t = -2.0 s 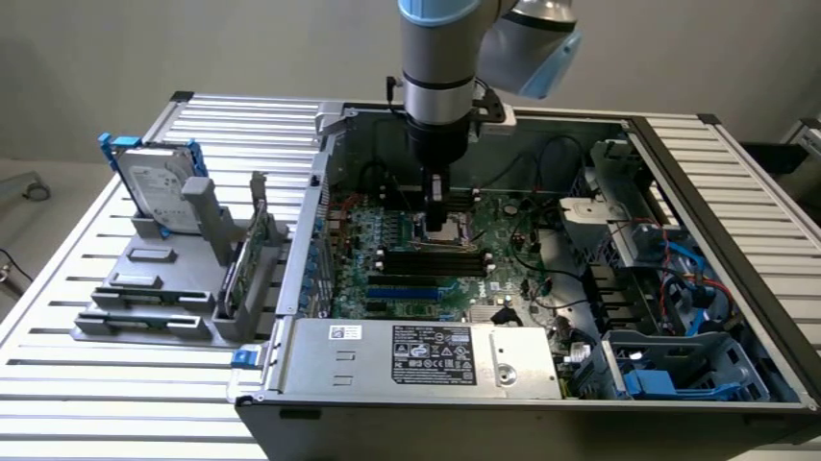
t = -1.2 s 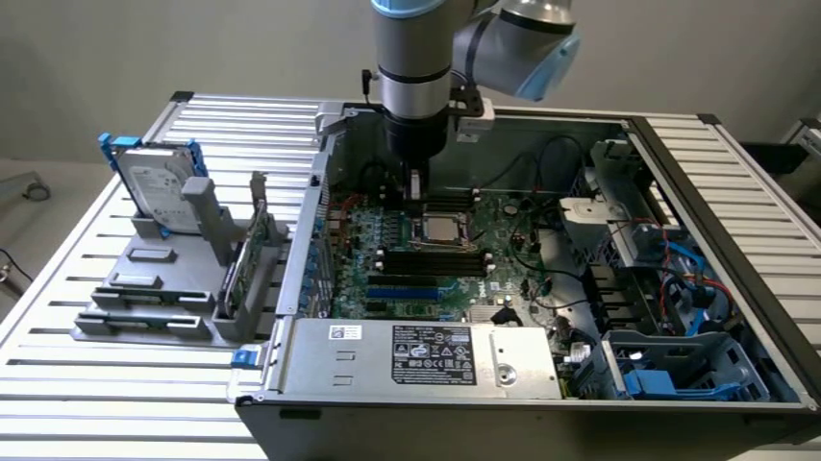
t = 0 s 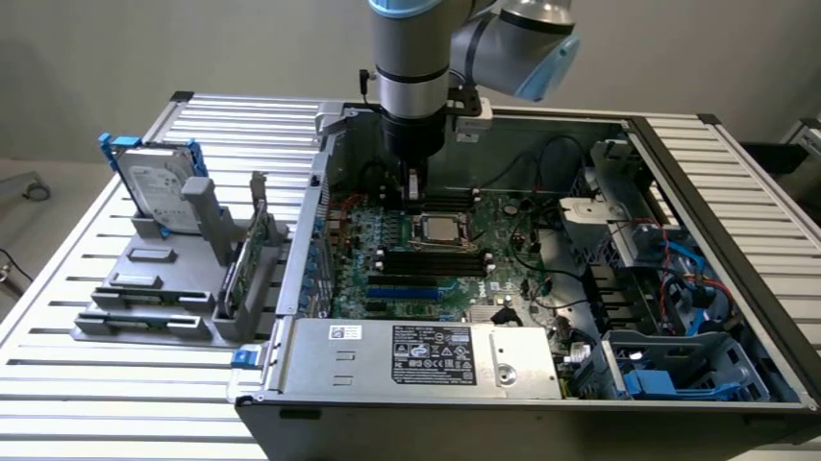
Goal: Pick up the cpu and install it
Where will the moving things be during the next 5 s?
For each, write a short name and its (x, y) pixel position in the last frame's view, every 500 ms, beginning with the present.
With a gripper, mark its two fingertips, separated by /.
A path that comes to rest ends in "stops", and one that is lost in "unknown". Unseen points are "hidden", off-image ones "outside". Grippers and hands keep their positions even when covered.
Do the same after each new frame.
gripper: (414, 212)/(414, 212) (414, 212)/(414, 212) (415, 212)/(415, 212) (425, 209)/(425, 209) (436, 201)/(436, 201) (450, 196)/(450, 196) (467, 198)/(467, 197) (484, 198)/(484, 198) (501, 198)/(501, 198) (518, 199)/(518, 198) (521, 200)/(521, 199)

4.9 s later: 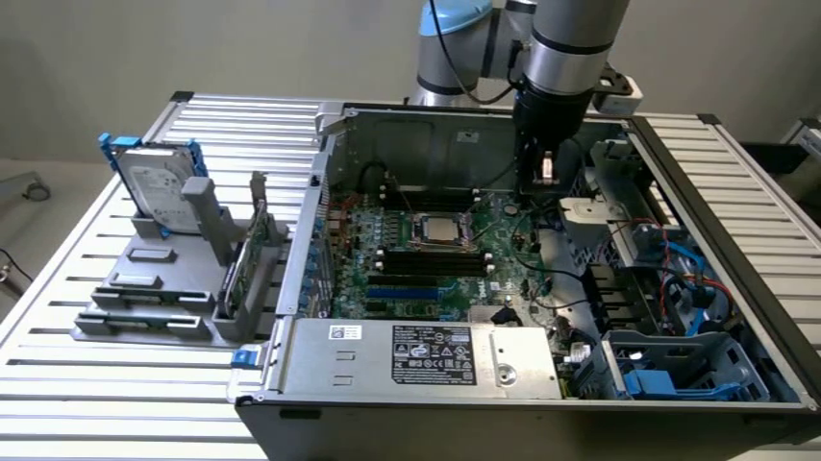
thin metal socket locking lever: (485, 229) (485, 229) (485, 229) (485, 229) (485, 229) (482, 227) (468, 218) (464, 217) (460, 217) (451, 222) (445, 225)
gripper: (521, 200)/(521, 199) (518, 200)/(518, 199) (516, 202)/(516, 201) (514, 206)/(514, 206) (511, 208)/(511, 207) (504, 207)/(504, 207) (495, 205)/(494, 204) (483, 203)/(483, 203) (473, 203)/(473, 202) (471, 203)/(471, 203) (462, 205)/(462, 204)

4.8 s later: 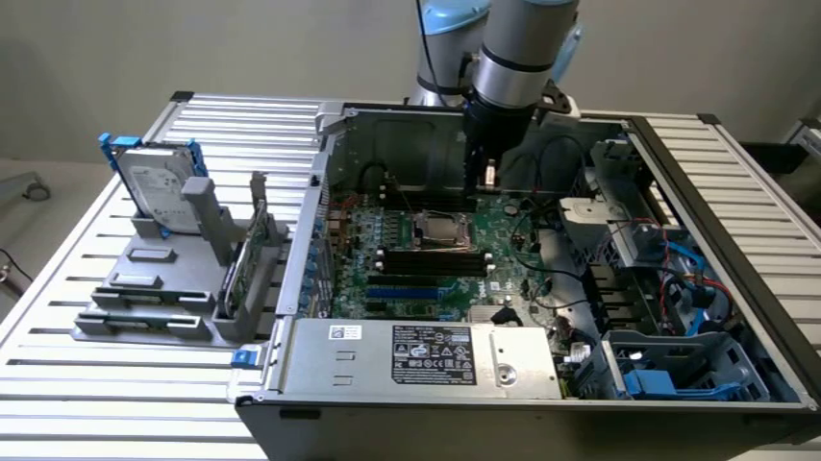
gripper: (467, 204)/(467, 204) (453, 206)/(453, 205) (439, 207)/(439, 207) (429, 209)/(429, 208) (422, 214)/(422, 213) (420, 218)/(420, 218) (417, 220)/(417, 220) (416, 223)/(416, 223) stops

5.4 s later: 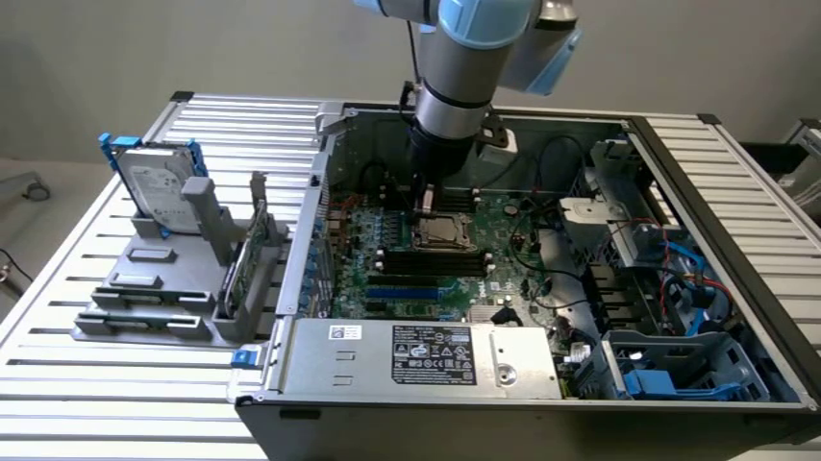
gripper: (412, 222)/(412, 221) (407, 220)/(407, 220) (402, 216)/(402, 215) (401, 214)/(401, 213) (401, 214)/(401, 213) (401, 214)/(401, 213) (399, 213)/(399, 213) (391, 209)/(391, 209) (383, 203)/(383, 203) (377, 202)/(377, 202) (375, 201)/(375, 201)

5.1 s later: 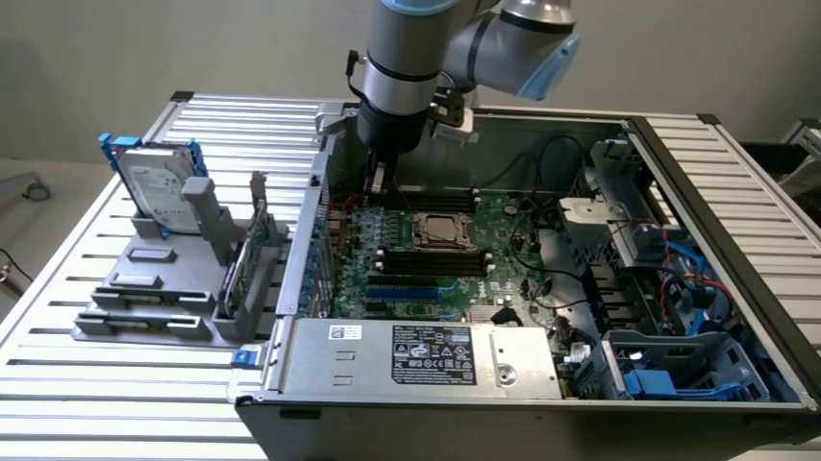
gripper: (375, 201)/(375, 201) (376, 202)/(376, 201) (378, 201)/(378, 201) (379, 201)/(379, 200) (381, 198)/(381, 198) (383, 195)/(383, 195) (382, 194)/(382, 193) (381, 190)/(381, 189) (383, 187)/(384, 187) stops

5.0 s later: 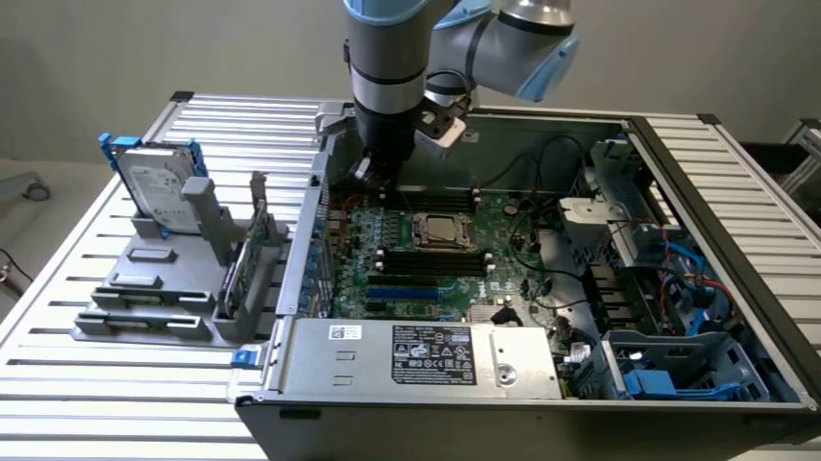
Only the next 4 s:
gripper: (388, 186)/(389, 185) (391, 185)/(392, 184) (396, 183)/(396, 183) (400, 182)/(400, 182) (405, 183)/(405, 182) (407, 184)/(407, 184) (405, 184)/(405, 184) (395, 184)/(395, 184) (387, 185)/(387, 185)

